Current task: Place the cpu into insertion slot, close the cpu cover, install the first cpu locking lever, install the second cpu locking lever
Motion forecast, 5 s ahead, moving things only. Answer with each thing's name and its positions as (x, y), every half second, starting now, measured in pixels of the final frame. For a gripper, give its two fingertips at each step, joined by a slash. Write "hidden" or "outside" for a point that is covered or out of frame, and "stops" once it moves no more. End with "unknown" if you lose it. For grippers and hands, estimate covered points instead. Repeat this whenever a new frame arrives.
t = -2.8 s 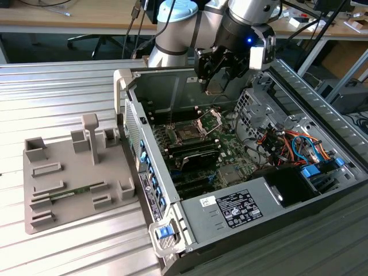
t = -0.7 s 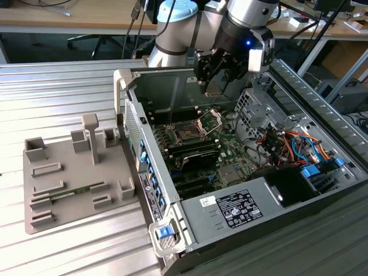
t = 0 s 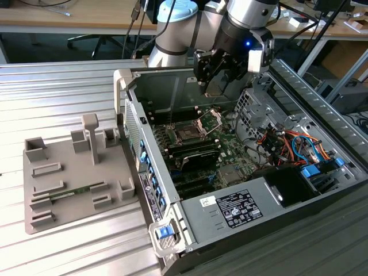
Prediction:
square metallic CPU: (214, 90) (213, 93) (212, 95) (212, 96) (211, 97) (210, 99) stops
gripper: (219, 91)/(203, 92) (219, 91)/(203, 92) (218, 94)/(201, 96) (217, 96)/(201, 97) (217, 96)/(201, 98) (216, 99)/(200, 100) stops

